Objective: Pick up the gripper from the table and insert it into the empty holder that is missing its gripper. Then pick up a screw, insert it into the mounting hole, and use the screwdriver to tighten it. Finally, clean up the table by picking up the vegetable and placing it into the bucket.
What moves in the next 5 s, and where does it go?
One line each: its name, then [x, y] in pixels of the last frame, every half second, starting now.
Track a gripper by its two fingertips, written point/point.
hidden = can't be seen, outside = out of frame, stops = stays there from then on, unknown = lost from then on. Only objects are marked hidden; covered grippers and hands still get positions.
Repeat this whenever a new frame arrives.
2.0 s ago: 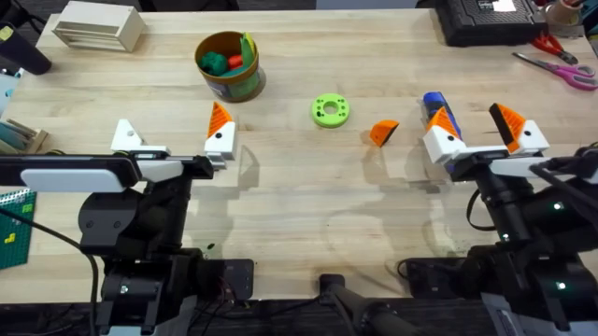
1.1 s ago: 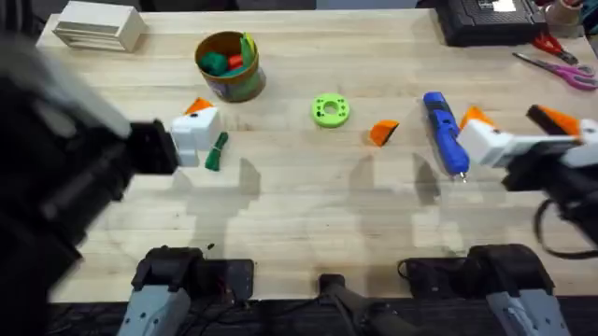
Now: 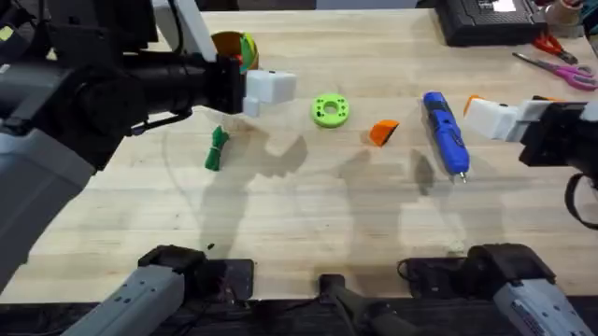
orange gripper finger piece: [383, 133] [383, 133] [383, 133] [383, 133] [383, 133] [383, 133] [383, 133] [383, 133] [383, 133] [382, 133] [370, 134]
left gripper: [178, 89]/[285, 90] [192, 51]/[301, 35] [243, 48]/[335, 106] [232, 102]/[318, 153] [236, 120]/[313, 162] stops
right gripper: [471, 96]/[533, 97] [471, 96]/[533, 97] [471, 96]/[533, 97] [471, 96]/[533, 97] [471, 96]/[533, 97] [471, 96]/[532, 97] [469, 95]/[531, 97] [430, 114]/[483, 104] [381, 137]/[423, 112] [375, 139]/[399, 122] [368, 136]/[379, 129]

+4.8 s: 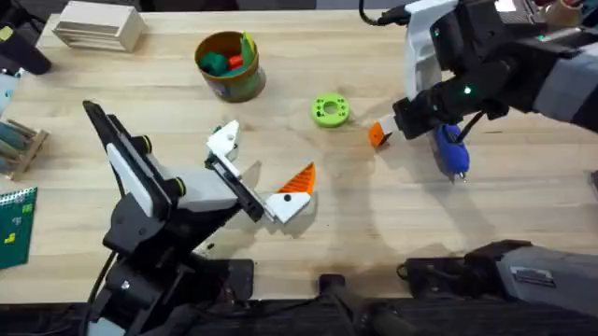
orange gripper finger piece: [381, 133] [353, 134] [324, 134] [295, 134] [279, 147] [268, 145] [257, 142] [250, 139] [252, 140] [257, 142] [262, 144]
left gripper: [236, 120]/[313, 162] [238, 121]/[314, 163] [239, 122]/[315, 164] [240, 123]/[316, 165] [253, 129]/[323, 180] [252, 129]/[323, 178] [259, 128]/[319, 172] [271, 126]/[314, 165] [273, 127]/[315, 167] [279, 131]/[318, 172] [284, 135]/[321, 176]
right gripper: [378, 136]/[391, 128] [352, 134]/[362, 131] [325, 133]/[333, 134] [299, 131]/[305, 137] [285, 140]/[292, 147] [270, 138]/[277, 146] [255, 135]/[262, 144] [245, 132]/[253, 143] [257, 115]/[266, 128] [287, 75]/[299, 92] [317, 35]/[333, 55]

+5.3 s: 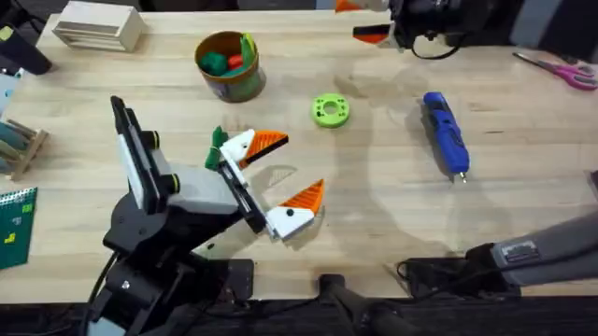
small black screw: [319, 113] hidden hidden hidden hidden hidden [316, 78] [289, 104] hidden hidden hidden
right gripper: [335, 10]/[353, 34] [318, 87]/[344, 79] [308, 121]/[337, 100] [307, 126]/[330, 106] [317, 114]/[322, 110] [317, 105]/[321, 102] [317, 82]/[321, 79] [286, 100]/[291, 97] [252, 131]/[258, 128] [241, 141]/[247, 138] [241, 142]/[246, 139]

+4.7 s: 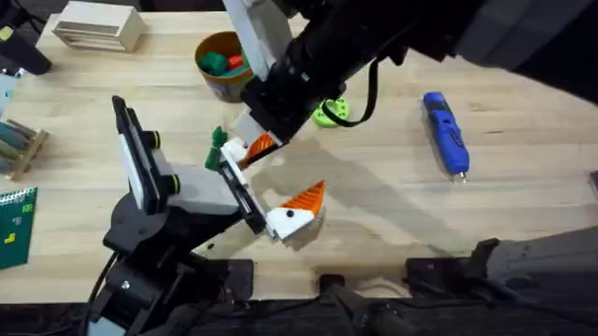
orange gripper finger piece: [264, 146] [264, 146] [264, 146] [264, 146] [264, 146] [264, 146] [267, 150] [279, 162] stops
small black screw: hidden hidden hidden hidden hidden [245, 146] [248, 149] [258, 164] stops
left gripper: [289, 138]/[323, 180] [289, 138]/[323, 180] [289, 138]/[323, 180] [289, 138]/[323, 180] [289, 138]/[323, 180] [289, 138]/[323, 180] [292, 143]/[320, 176] [302, 153]/[309, 162] [304, 156]/[306, 158] stops
right gripper: [241, 142]/[247, 138] [240, 143]/[246, 139] [240, 144]/[246, 140] [240, 145]/[246, 141] [226, 157]/[260, 131] [267, 116]/[304, 88] [337, 128]/[377, 98] [378, 140]/[419, 109] [394, 138]/[433, 110] [405, 132]/[444, 109] [417, 127]/[454, 108]

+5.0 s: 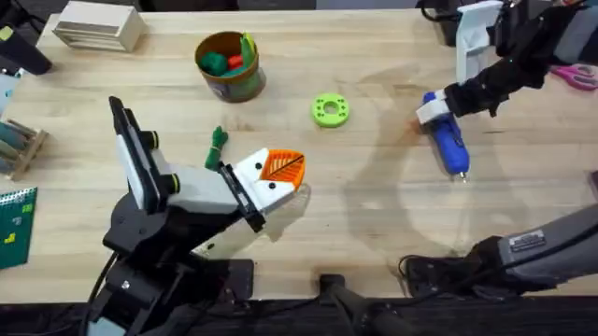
blue electric screwdriver: [447, 134] [409, 101] [371, 68] [329, 46] [271, 67] [258, 71] [256, 70] [255, 70] [255, 72] [256, 74] [262, 65]
right gripper: [417, 127]/[454, 108] [390, 82]/[421, 70] [363, 36]/[387, 31] [326, 7]/[347, 1] [247, 40]/[279, 6] [230, 47]/[264, 8] [228, 48]/[262, 9] [226, 48]/[260, 9] [227, 52]/[260, 15] [228, 55]/[260, 19] [236, 38]/[267, 12]

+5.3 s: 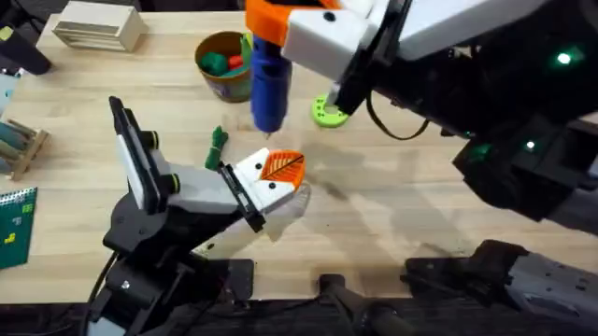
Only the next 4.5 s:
orange gripper finger piece: [280, 163] [280, 163] [280, 163] [268, 154] [255, 145] [243, 135] hidden hidden hidden hidden
small black screw: [258, 166] [258, 166] [258, 166] [247, 156] [235, 147] [224, 137] hidden hidden hidden hidden
blue electric screwdriver: [271, 50] [397, 62] hidden hidden hidden [410, 97] stops
green toy vegetable bundle: [217, 148] [217, 148] [217, 148] hidden hidden hidden hidden [217, 148] [222, 148] [289, 56]
left gripper: [303, 155]/[305, 158] [303, 155]/[305, 158] [303, 155]/[305, 158] [291, 144]/[306, 157] [278, 134]/[308, 157] [266, 123]/[309, 157] [228, 130]/[283, 149] [190, 137]/[256, 141] [216, 143]/[230, 144] [278, 56]/[291, 60]
right gripper: [248, 13]/[278, 0] [375, 50]/[396, 30] [404, 106]/[408, 88] [392, 112]/[409, 86] [380, 117]/[410, 85] [368, 122]/[411, 84] [368, 121]/[411, 83] [367, 120]/[411, 82] [367, 119]/[411, 82] [370, 113]/[415, 77]

